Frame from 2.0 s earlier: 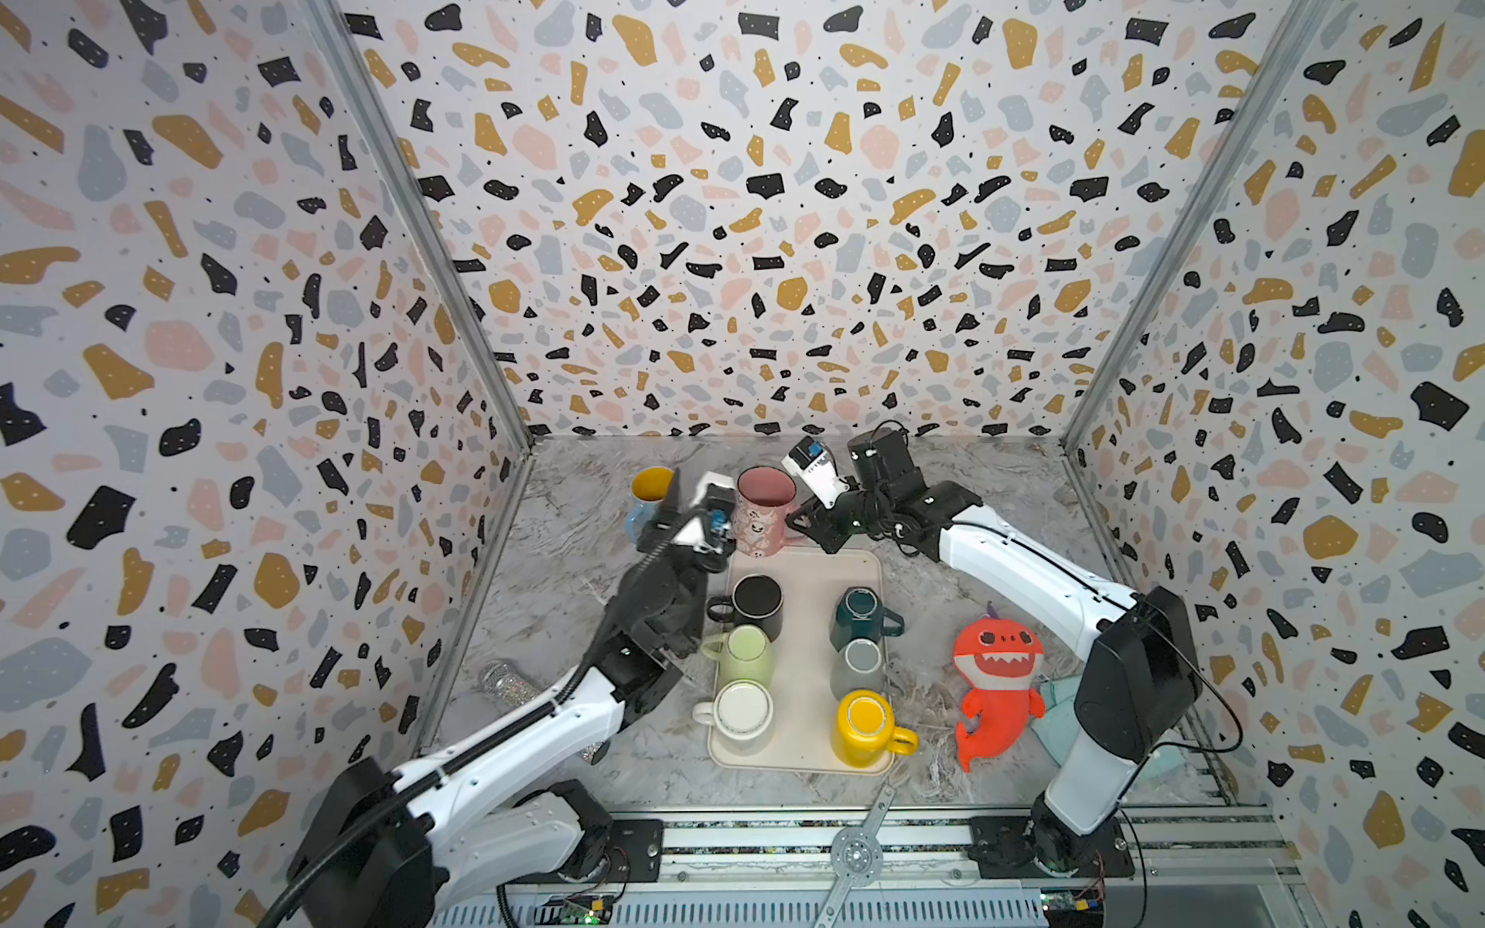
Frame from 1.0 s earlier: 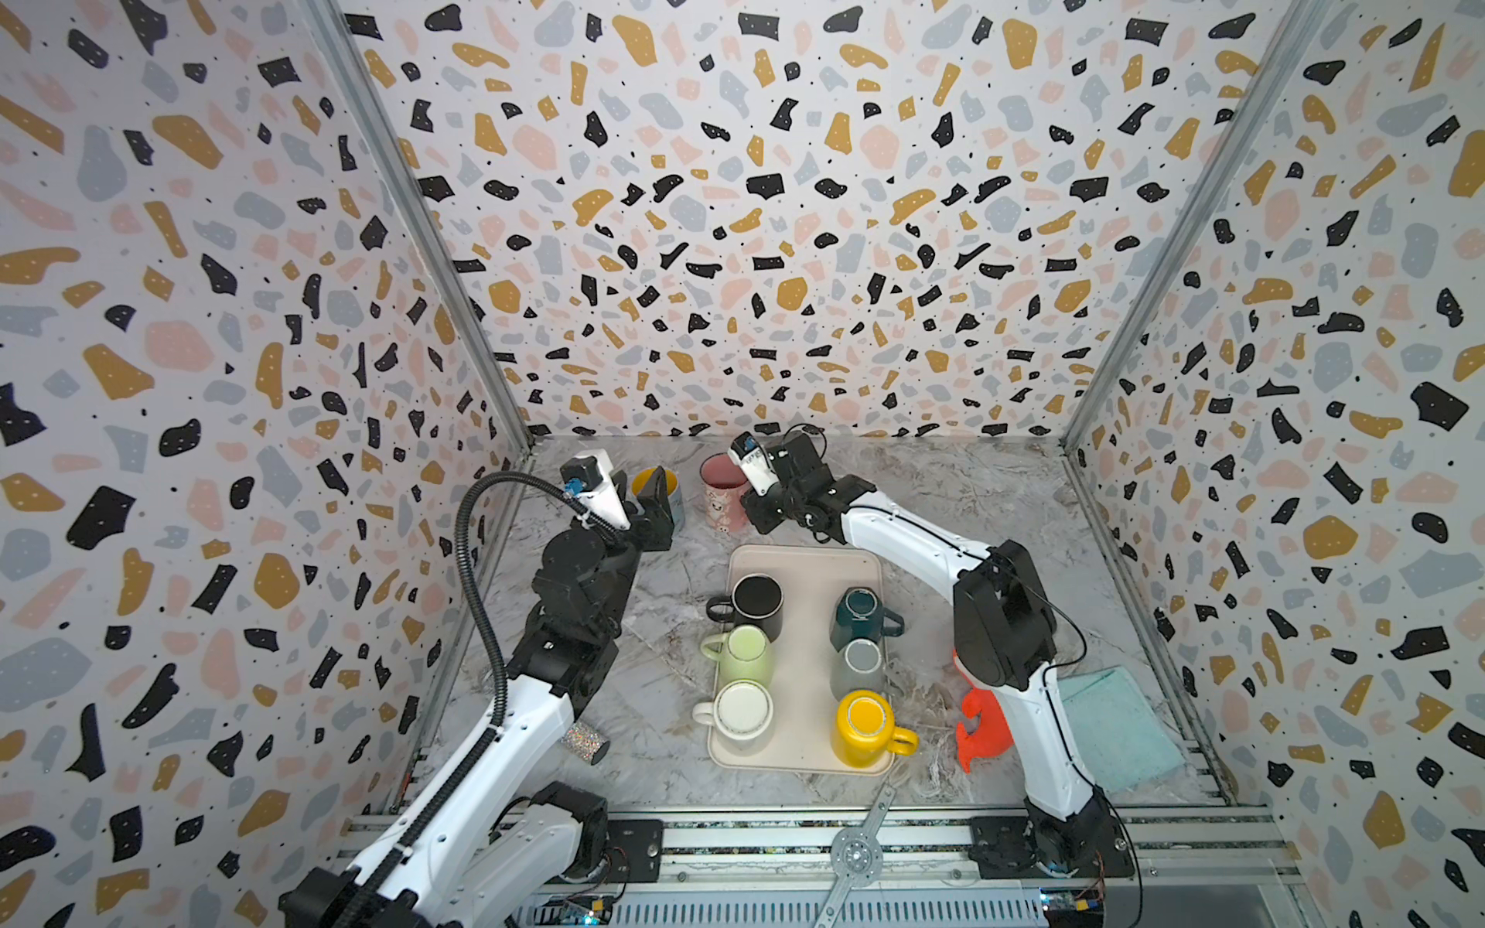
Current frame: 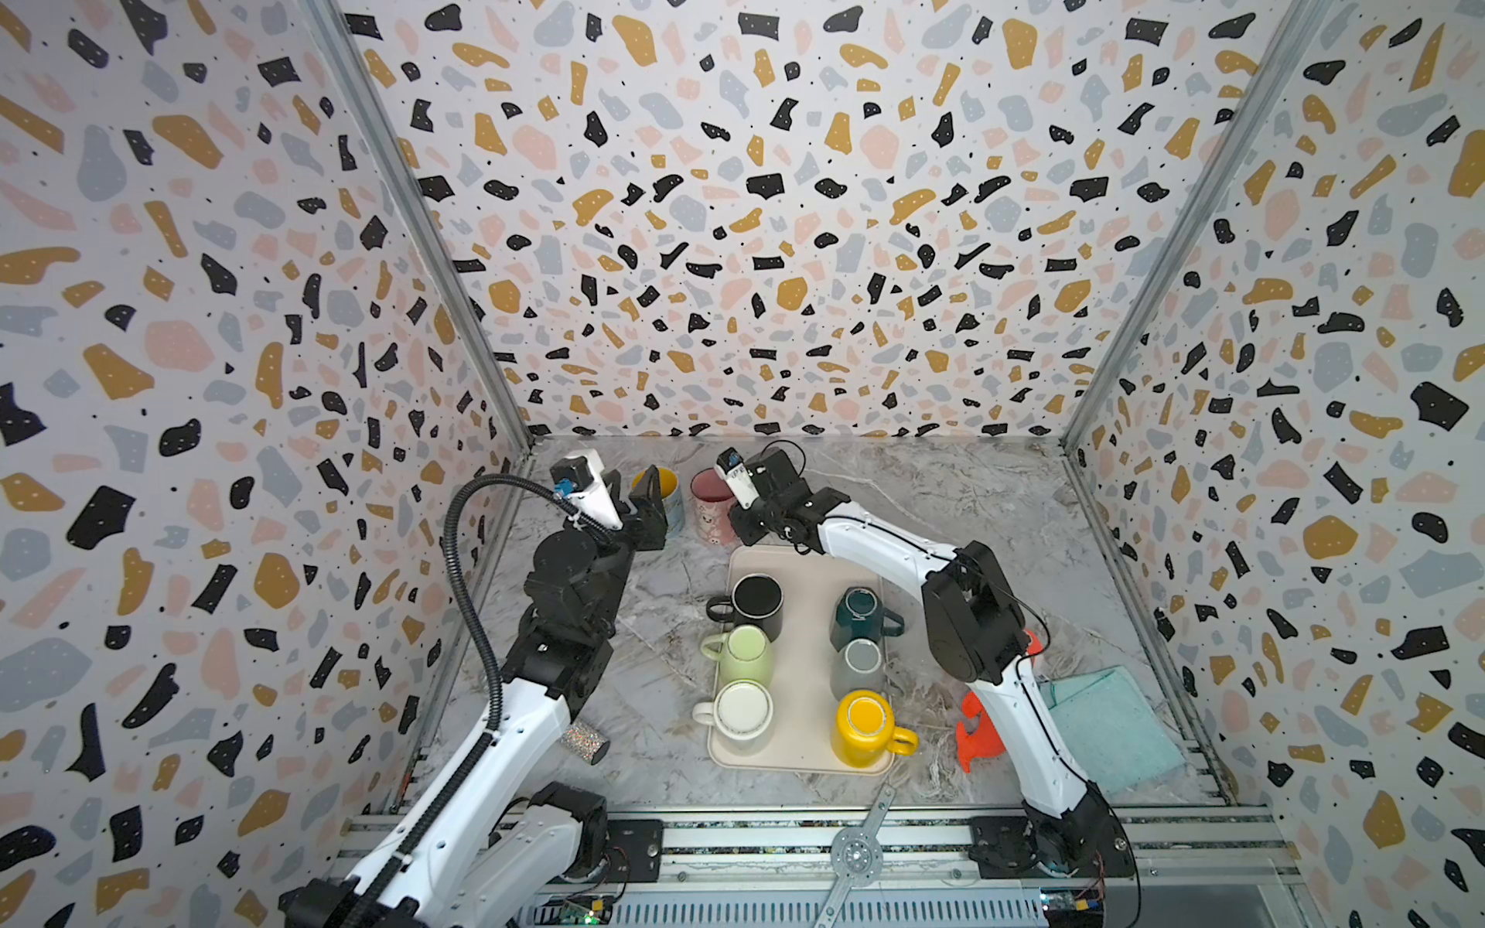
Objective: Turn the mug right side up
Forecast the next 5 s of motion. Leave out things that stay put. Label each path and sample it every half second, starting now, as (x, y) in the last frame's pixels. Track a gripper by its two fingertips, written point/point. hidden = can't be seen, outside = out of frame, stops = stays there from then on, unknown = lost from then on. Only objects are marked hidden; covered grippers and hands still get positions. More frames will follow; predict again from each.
robot's left gripper: (620, 473)/(654, 470) (615, 474)/(649, 471) (614, 477)/(648, 474) (613, 479)/(647, 476) (625, 484)/(662, 479) (654, 523)/(679, 507) (669, 548)/(679, 522) (679, 582)/(682, 552) (699, 596)/(701, 566) (719, 599)/(721, 569) (714, 620)/(717, 589)
robot's right gripper: (732, 511)/(739, 507) (722, 511)/(733, 503) (714, 529)/(726, 521) (704, 535)/(716, 528) (739, 536)/(755, 526) (791, 517)/(811, 507) (812, 522)/(834, 513) (822, 516)/(846, 508) stops

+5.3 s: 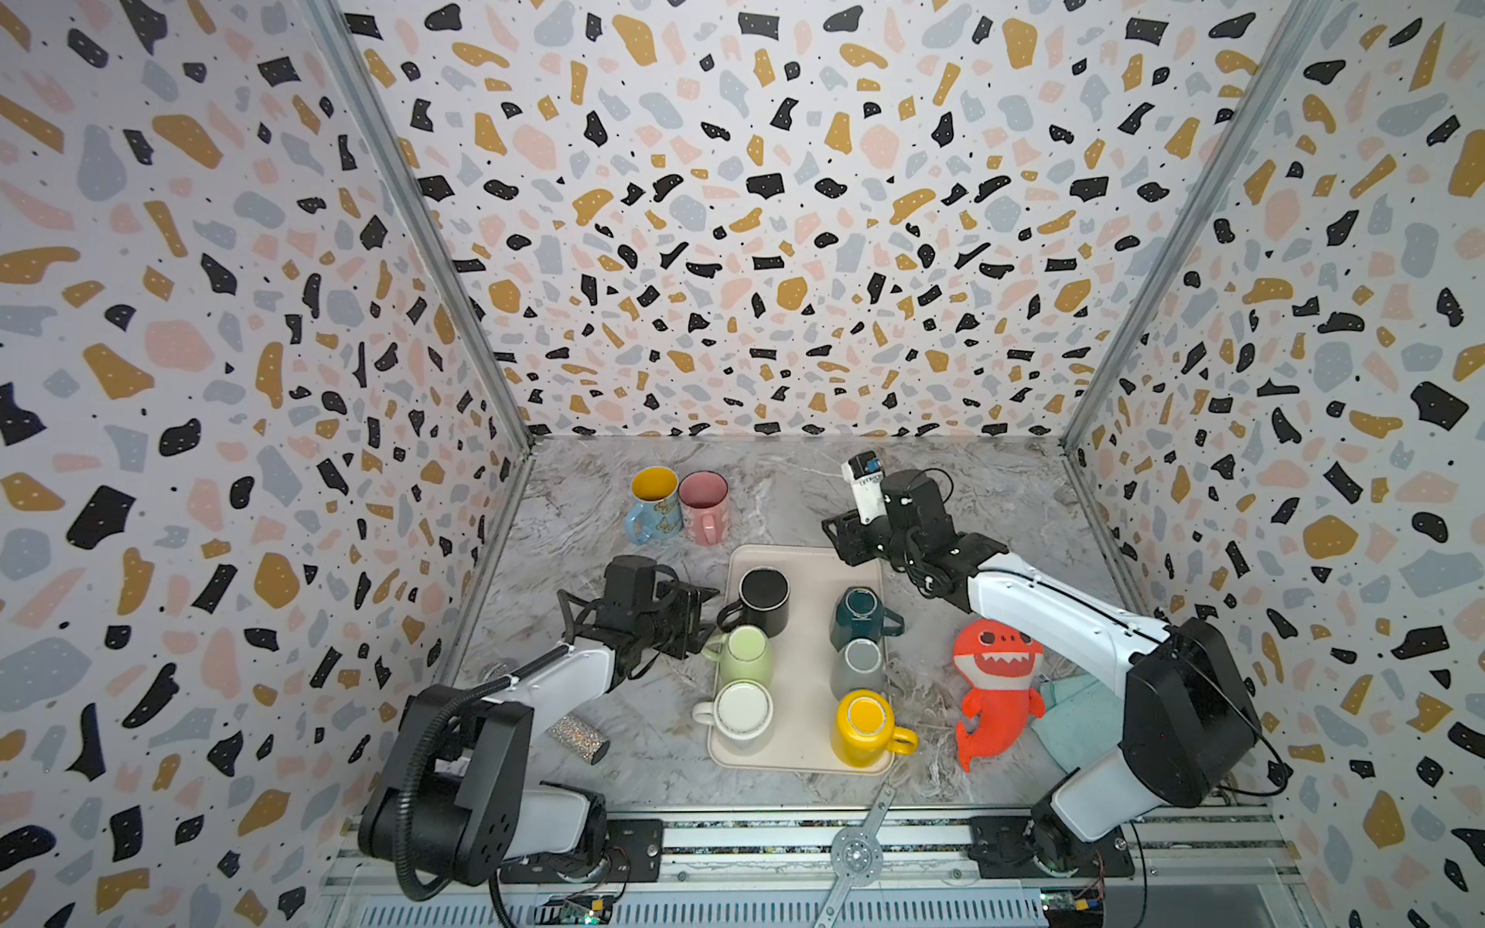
black mug: (761, 601) (763, 600) (765, 599) (766, 599) (766, 599) (769, 600) (770, 608) (773, 608) (766, 587) (737, 553) (709, 519)
robot's left gripper: (714, 622)/(717, 591) (718, 623)/(721, 592) (727, 627)/(731, 595) (729, 628)/(732, 596) (737, 629)/(739, 598) (742, 615)/(742, 591) (748, 599)/(748, 583) (755, 582)/(755, 575) (758, 545)/(758, 540) (754, 493)/(755, 491) (763, 502)/(766, 503)

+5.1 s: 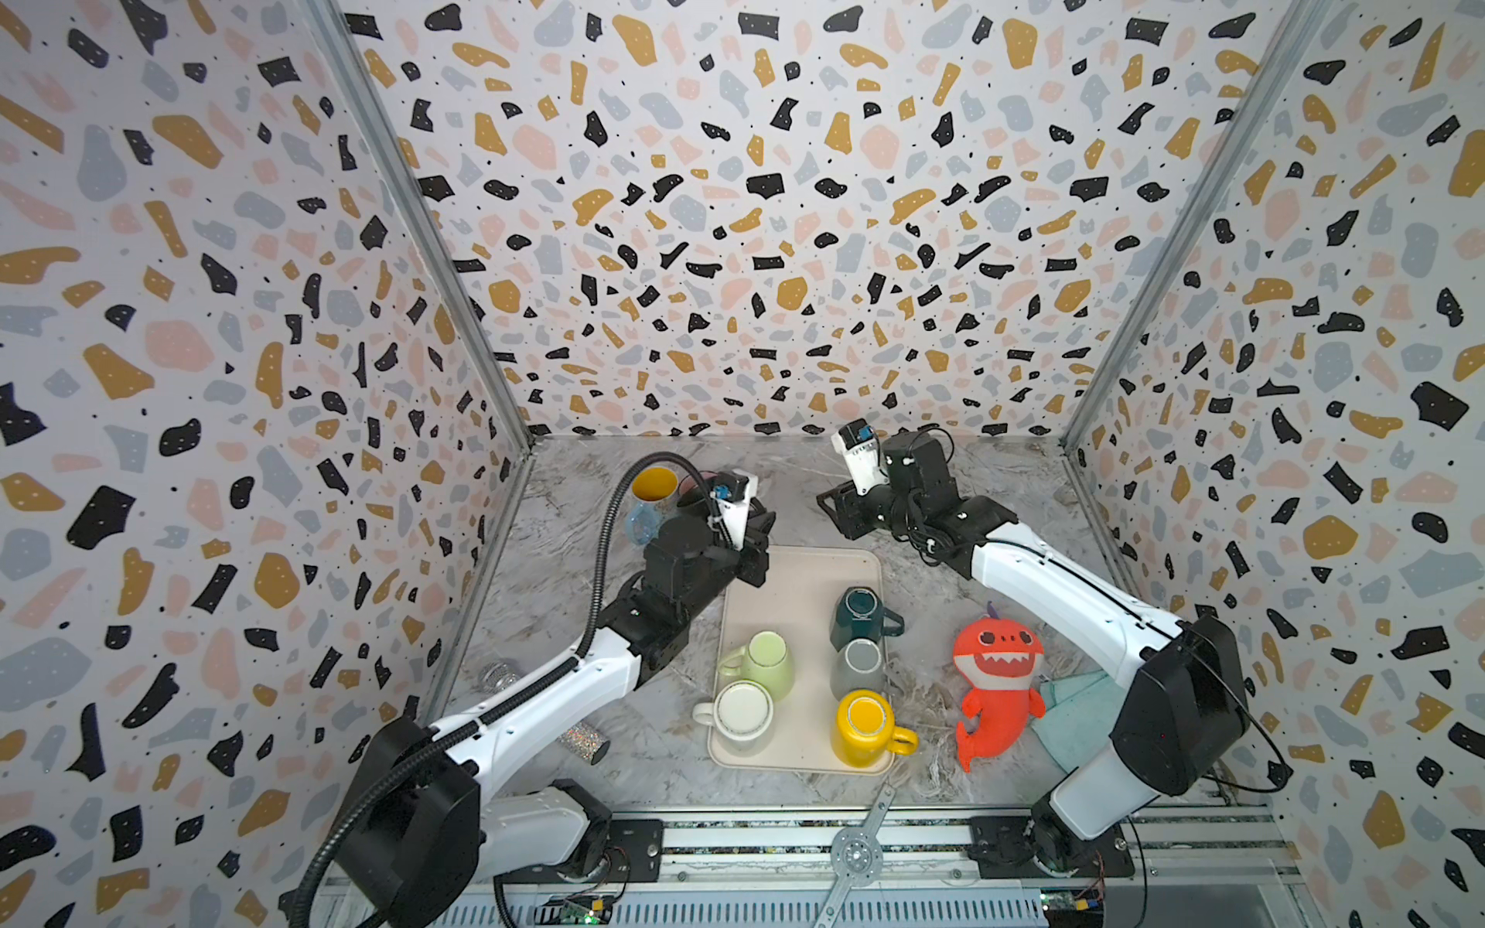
black mug: (703, 513) (712, 517) (722, 524) (724, 524) (726, 524) (732, 512) (749, 499) (766, 480) (760, 491) (754, 502) (751, 505)
robot's left gripper: (768, 513)/(771, 514) (773, 540)/(776, 542) (774, 544)/(777, 546) (775, 547)/(777, 549) (778, 552)/(780, 554) (768, 544)/(779, 558) (727, 504)/(761, 522) (619, 470)/(662, 465) stops
robot's right gripper: (819, 498)/(838, 489) (788, 486)/(805, 468) (760, 534)/(773, 511) (758, 546)/(767, 524) (754, 553)/(756, 548) (753, 544)/(756, 538) (770, 524)/(775, 520) (774, 499)/(780, 497) (774, 514)/(780, 512) (766, 524)/(772, 522) (758, 524)/(768, 520)

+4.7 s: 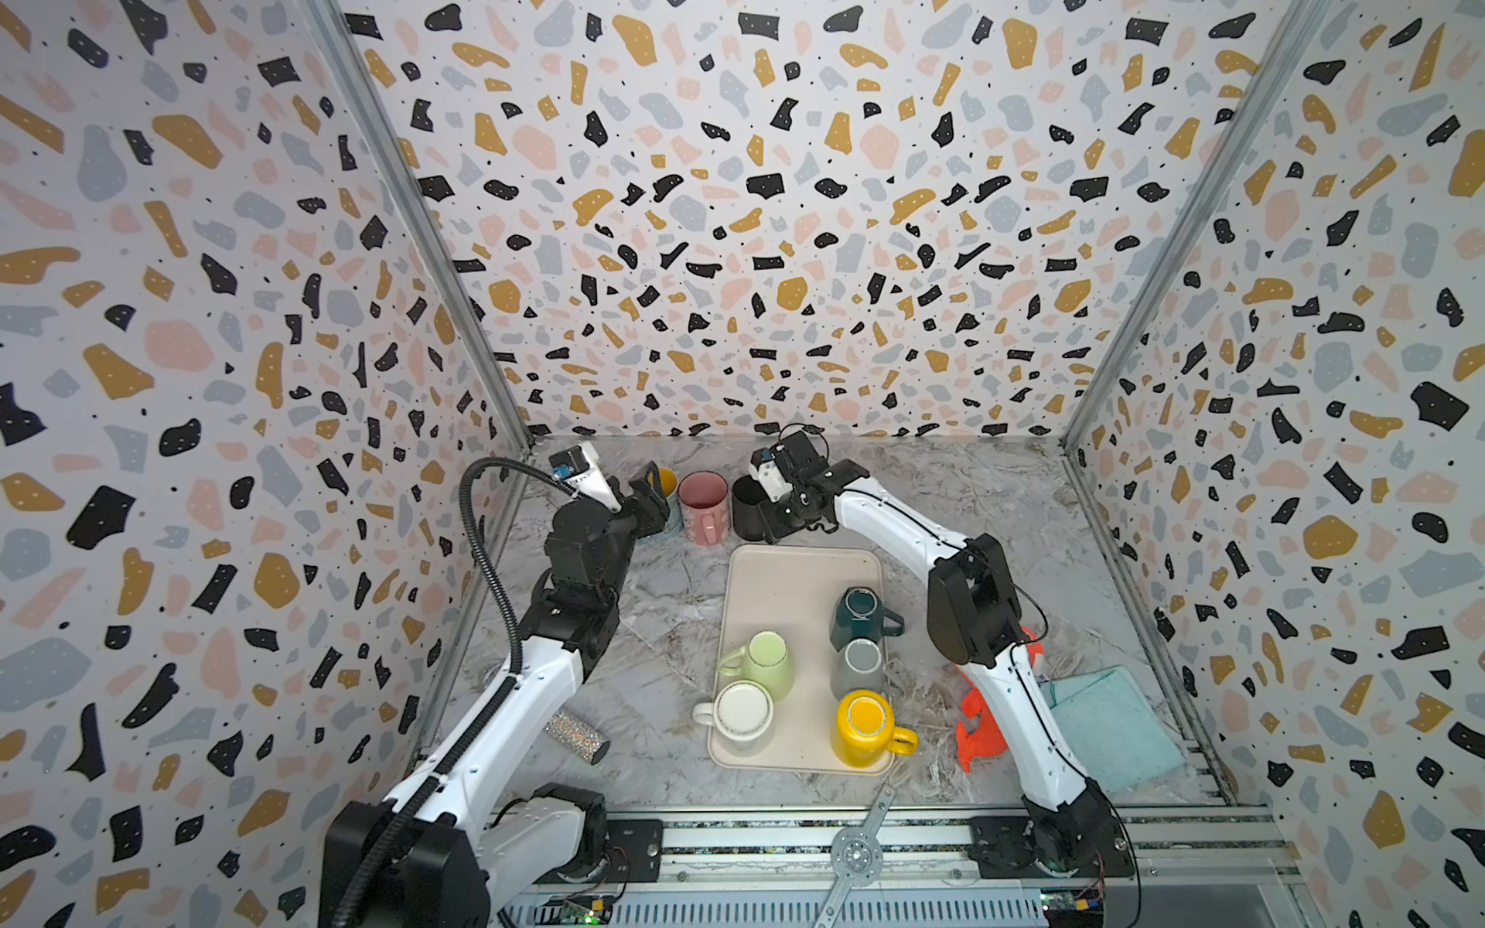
robot's right gripper: (763, 524)/(768, 521) (754, 518)/(767, 512) (771, 516)/(791, 507) (886, 542)/(906, 545) (904, 610)/(914, 628) (904, 604)/(904, 631) (912, 585)/(911, 612) (904, 575)/(905, 603) (891, 587)/(893, 617) (883, 579)/(886, 608) (879, 584)/(882, 609)

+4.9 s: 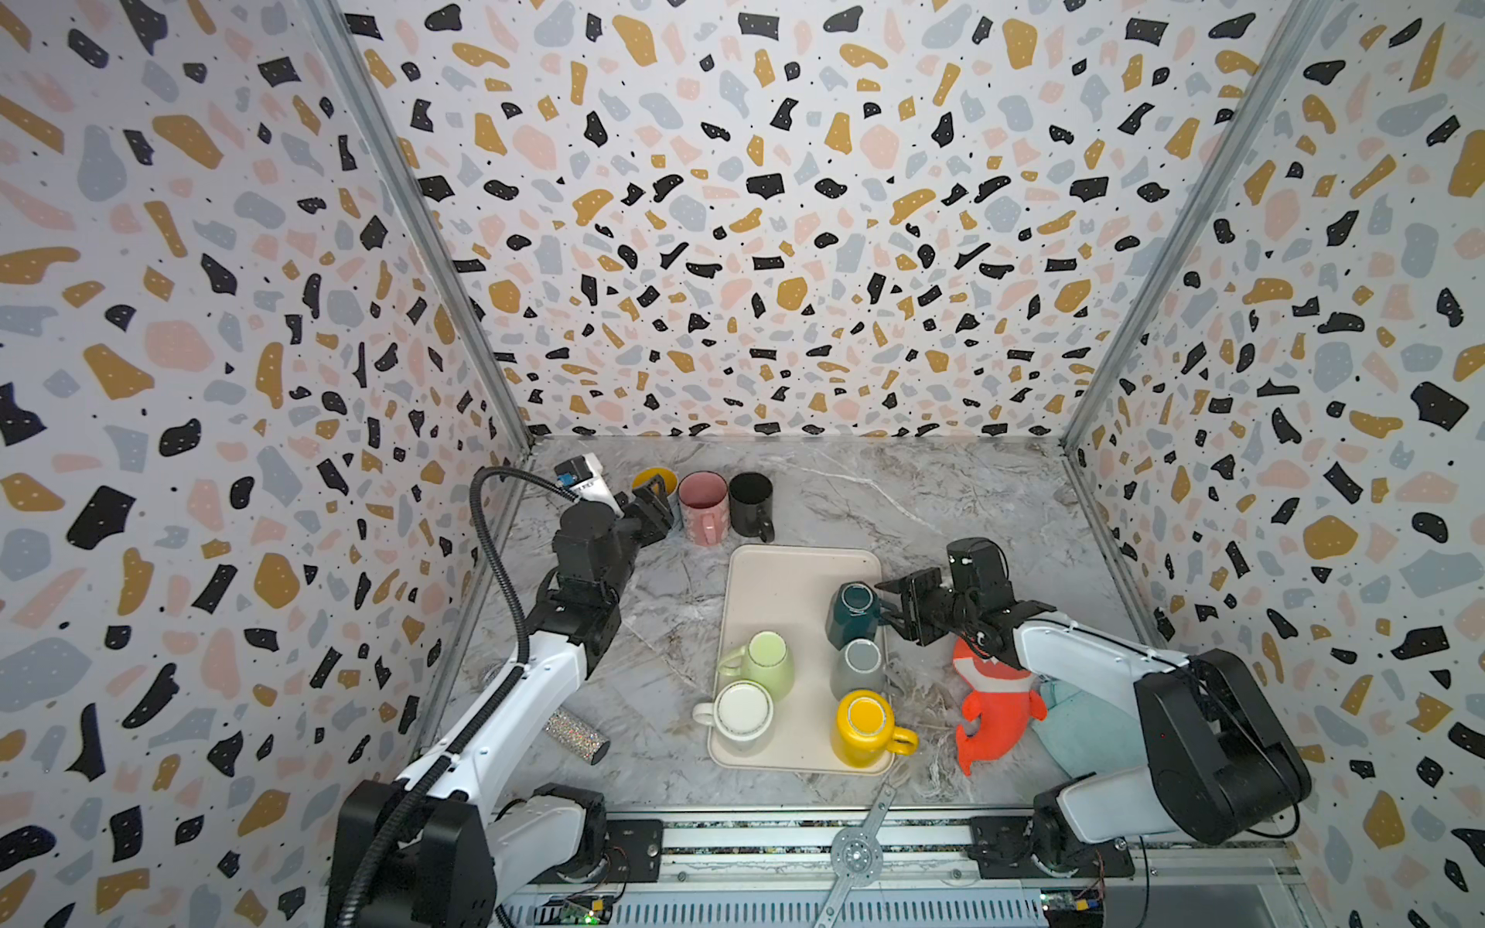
dark teal mug: (854, 612) (851, 610) (851, 610) (849, 607) (846, 596) (845, 571) (843, 546) (838, 526) (828, 513) stops
robot's left gripper: (626, 493)/(658, 479) (624, 493)/(656, 478) (622, 493)/(655, 479) (620, 495)/(653, 481) (615, 496)/(649, 482) (616, 495)/(650, 481) (647, 448)/(678, 441) (701, 428)/(726, 432) (750, 460)/(771, 478) (767, 500)/(785, 523) (776, 516)/(791, 537)
robot's right gripper: (880, 584)/(883, 610) (877, 579)/(880, 601) (875, 581)/(878, 599) (866, 576)/(867, 583) (856, 548)/(856, 552) (845, 516)/(846, 519) (805, 503)/(808, 502) (796, 532)/(800, 529) (789, 533)/(792, 530) stops

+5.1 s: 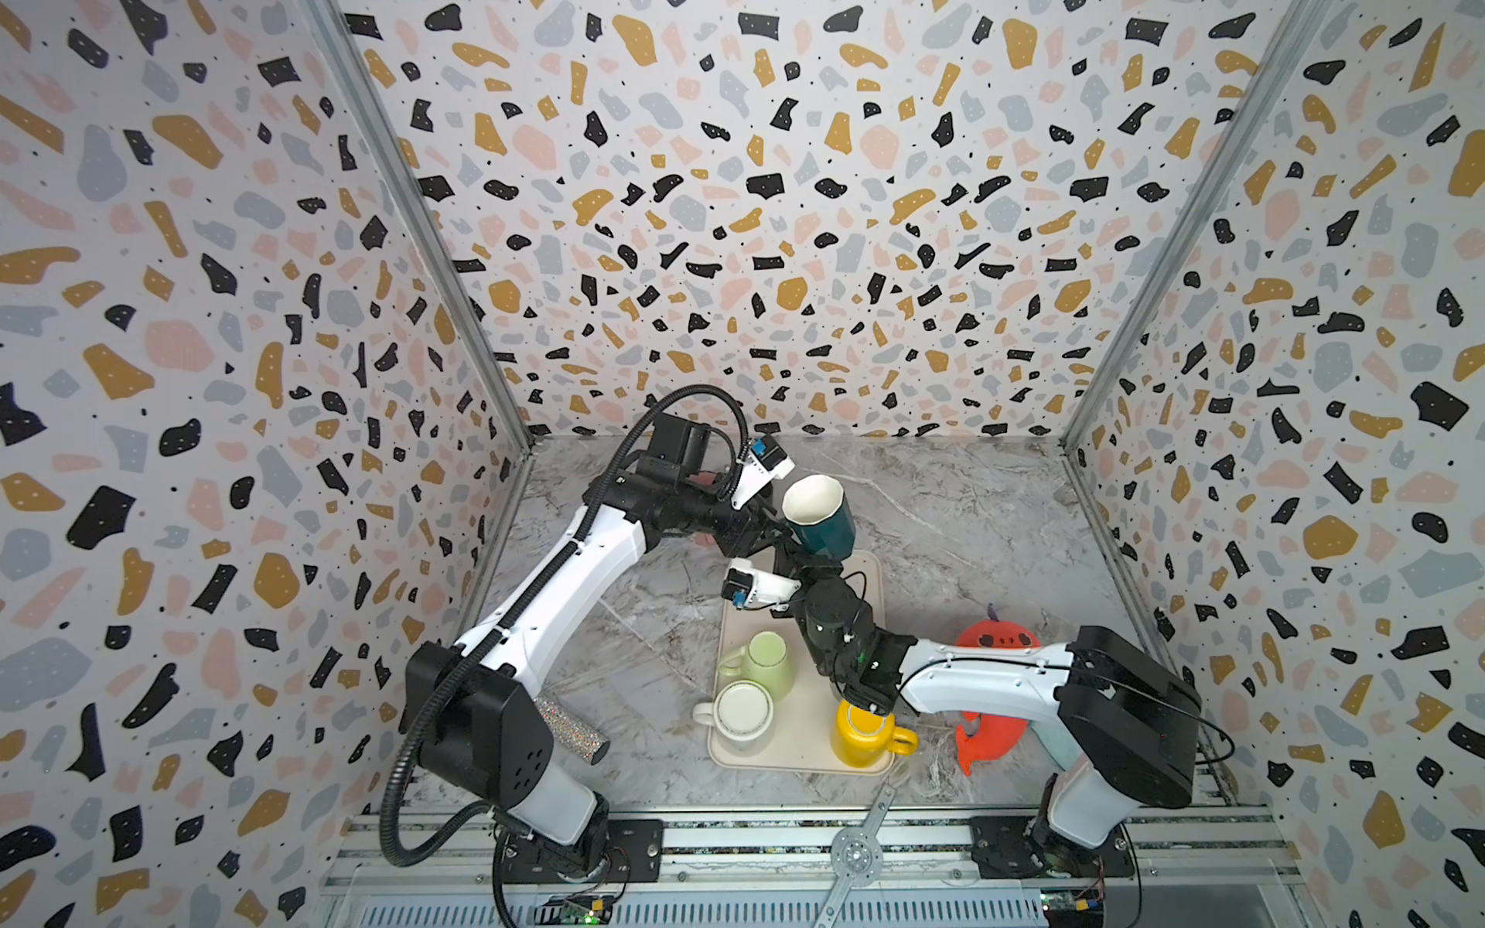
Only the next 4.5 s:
robot's right gripper: (786, 537)/(787, 535) (785, 537)/(787, 534) (788, 544)/(796, 532) (825, 525)/(843, 511) (886, 505)/(917, 494) (894, 516)/(925, 506) (901, 517)/(934, 508) stops

